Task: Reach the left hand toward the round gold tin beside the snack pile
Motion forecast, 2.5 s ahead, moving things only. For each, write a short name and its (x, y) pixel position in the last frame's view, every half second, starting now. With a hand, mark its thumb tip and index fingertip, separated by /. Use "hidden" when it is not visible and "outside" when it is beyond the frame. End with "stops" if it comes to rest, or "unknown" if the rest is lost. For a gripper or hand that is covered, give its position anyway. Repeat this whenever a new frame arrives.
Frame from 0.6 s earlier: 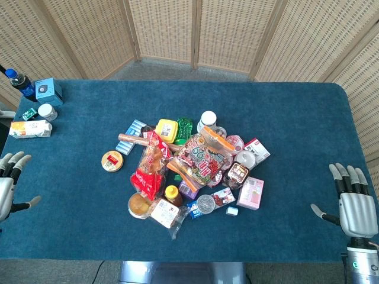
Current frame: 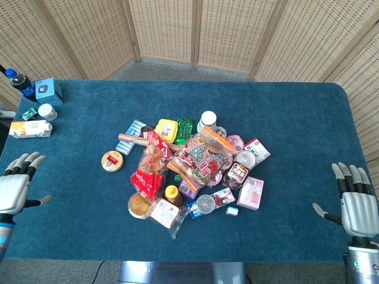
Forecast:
left hand: (50, 197)/(45, 157) (86, 180)/(87, 144) (108, 175)/(112, 141) (114, 176)/(119, 143) (115, 176)/(120, 148) (116, 175)/(120, 148)

